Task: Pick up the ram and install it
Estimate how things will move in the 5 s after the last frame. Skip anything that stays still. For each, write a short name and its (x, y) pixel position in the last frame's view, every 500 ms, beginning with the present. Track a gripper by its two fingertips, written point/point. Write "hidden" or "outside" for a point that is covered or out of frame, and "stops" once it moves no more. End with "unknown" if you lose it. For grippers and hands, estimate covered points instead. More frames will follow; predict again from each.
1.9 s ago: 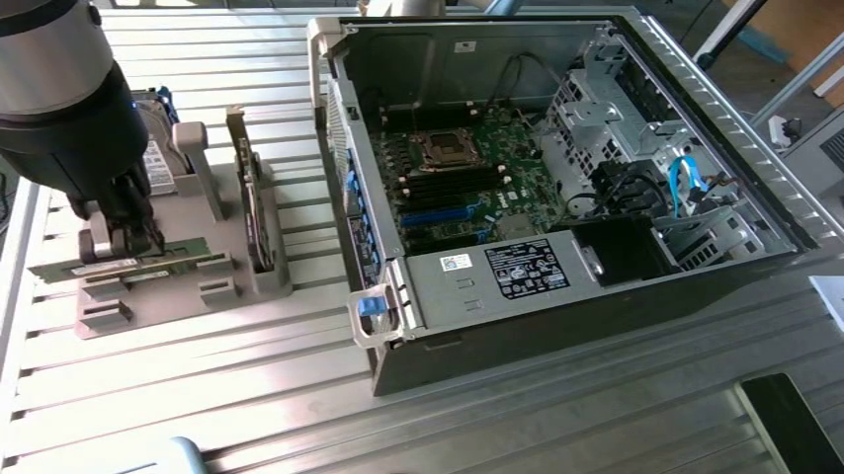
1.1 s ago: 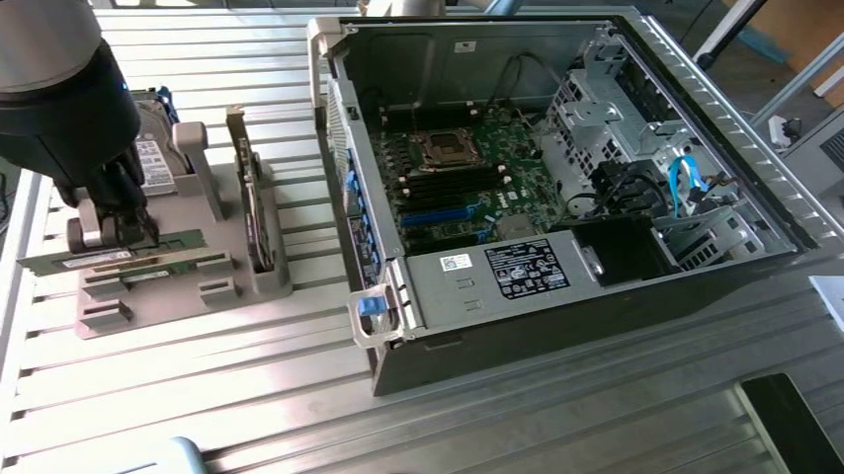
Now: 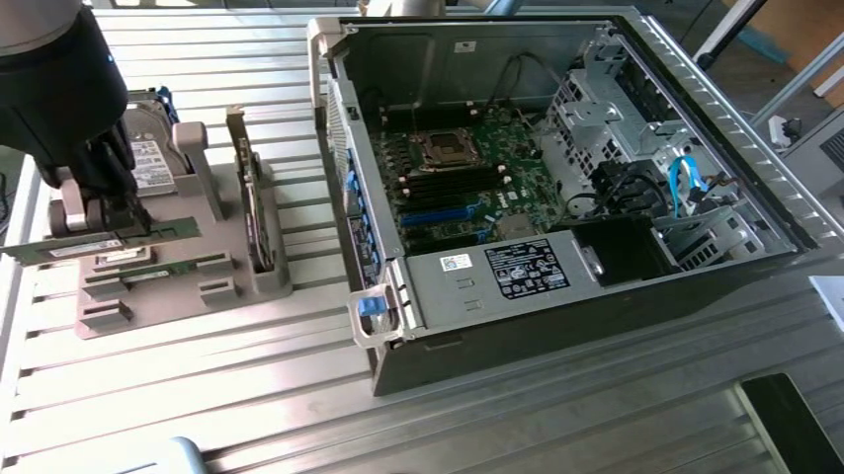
green RAM stick: (100, 241) (94, 234) (88, 227) (81, 217) (74, 208) (66, 197) (57, 186) (55, 180) (58, 178) (66, 177) (80, 175)
black robot gripper: (132, 233)/(132, 228) (126, 226)/(126, 220) (120, 217)/(120, 212) (112, 207)/(112, 202) (105, 197)/(105, 192) (96, 186)/(96, 181) (87, 174)/(87, 169) (84, 169)/(84, 164) (88, 168)/(88, 163) (98, 167)/(98, 161) (113, 165)/(113, 160)

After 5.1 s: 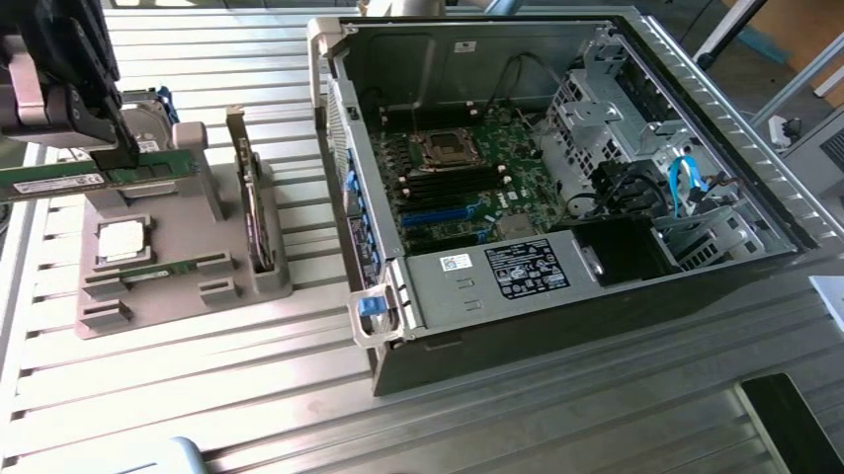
green RAM stick: (83, 175) (96, 174) (109, 172) (121, 171) (133, 170) (145, 169) (157, 169) (170, 168) (182, 167) (195, 166) (211, 165)
black robot gripper: (116, 165)/(116, 159) (131, 163)/(131, 158) (146, 162)/(146, 157) (161, 161)/(161, 155) (172, 160)/(172, 154) (184, 159)/(184, 154) (196, 158)/(196, 153) (208, 157)/(208, 151) (220, 155)/(220, 150) (232, 154)/(232, 149) (248, 153)/(248, 147)

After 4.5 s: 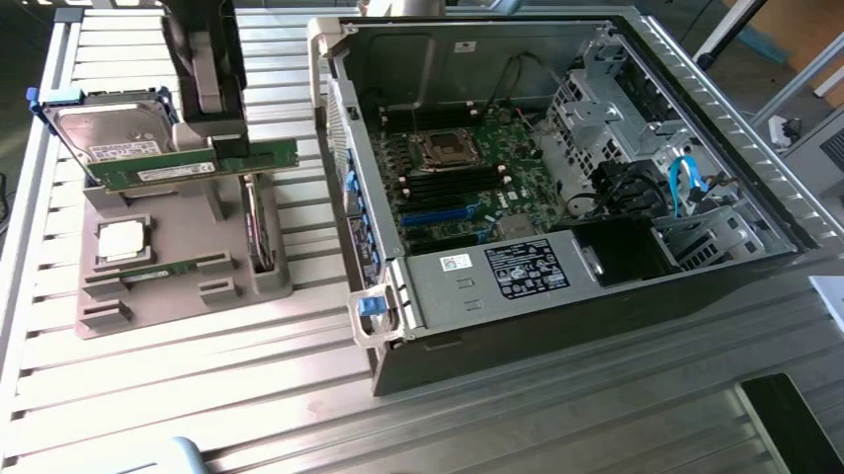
green RAM stick: (195, 166) (211, 165) (228, 163) (244, 162) (260, 161) (277, 160) (293, 158) (310, 157) (323, 156) (335, 156) (351, 155)
black robot gripper: (232, 154)/(232, 149) (248, 153)/(248, 147) (265, 151)/(265, 146) (281, 150)/(281, 145) (297, 149)/(297, 144) (313, 148)/(313, 143) (329, 147)/(329, 142) (346, 146)/(346, 141) (360, 146)/(360, 141) (372, 145)/(372, 140) (389, 144)/(389, 139)

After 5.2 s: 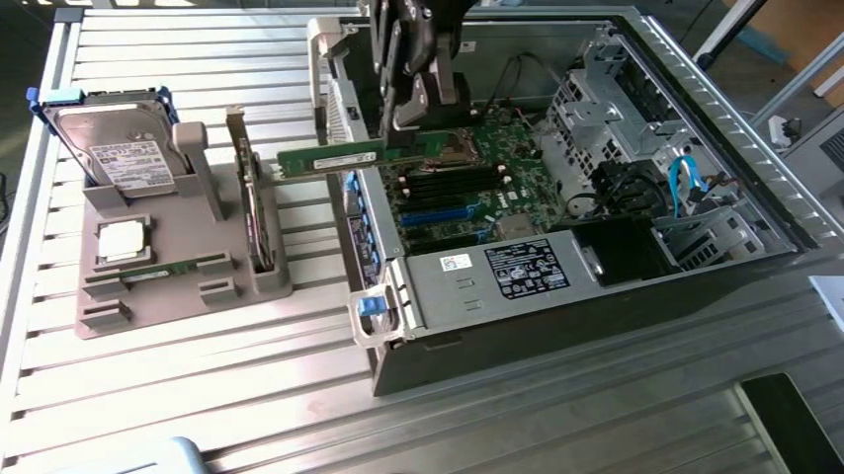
green RAM stick: (364, 154) (388, 152) (406, 151) (419, 150) (443, 150) (459, 150) (476, 150) (496, 150) (513, 149) (525, 149) (532, 149)
black robot gripper: (401, 144)/(401, 138) (424, 143)/(424, 137) (442, 142)/(442, 137) (455, 142)/(455, 137) (478, 141)/(478, 136) (494, 141)/(494, 136) (512, 141)/(512, 136) (533, 140)/(533, 135) (550, 140)/(550, 134) (562, 140)/(562, 134) (569, 140)/(569, 134)

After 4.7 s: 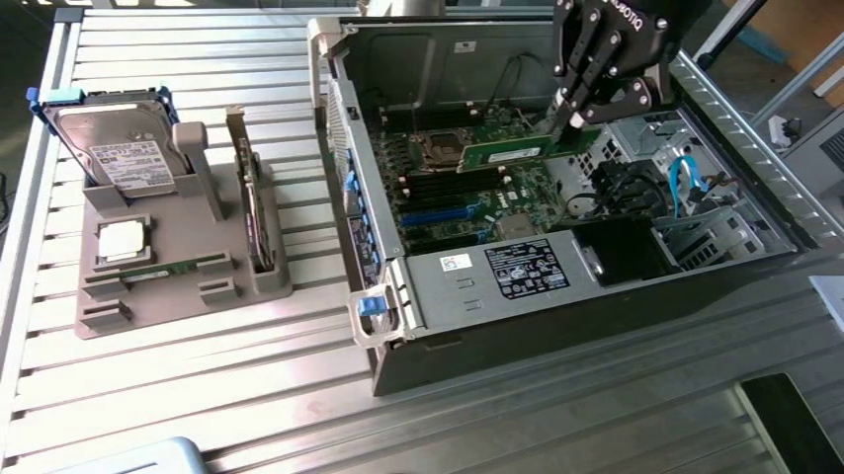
green RAM stick: (530, 149) (533, 149) (536, 149) (538, 149) (540, 148) (538, 144) (535, 141) (532, 137) (528, 130) (521, 121) (514, 111)
black robot gripper: (567, 140)/(567, 134) (570, 140)/(570, 134) (573, 140)/(573, 134) (575, 140)/(575, 134) (577, 139)/(577, 134) (574, 135)/(574, 130) (570, 132)/(570, 126) (567, 128)/(567, 123) (562, 121)/(562, 116) (555, 112)/(555, 106) (548, 102)/(548, 97)

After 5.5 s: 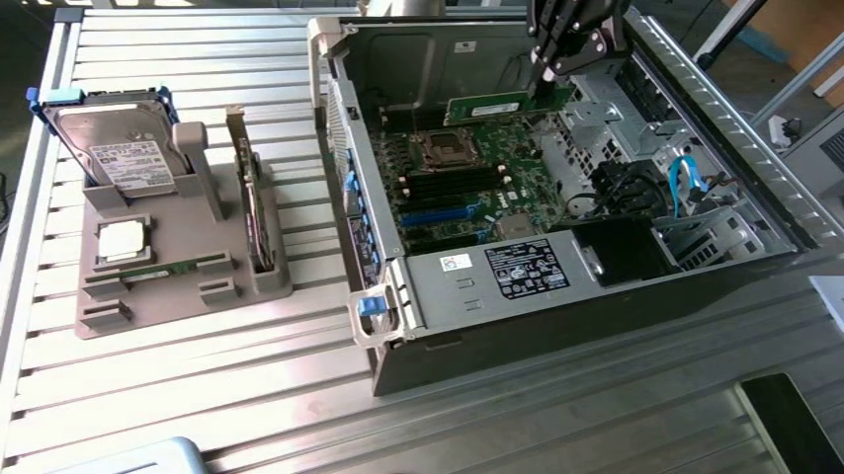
green RAM stick: (509, 104) (504, 97) stops
black robot gripper: (542, 95)/(542, 90) (537, 88)/(537, 83) stops

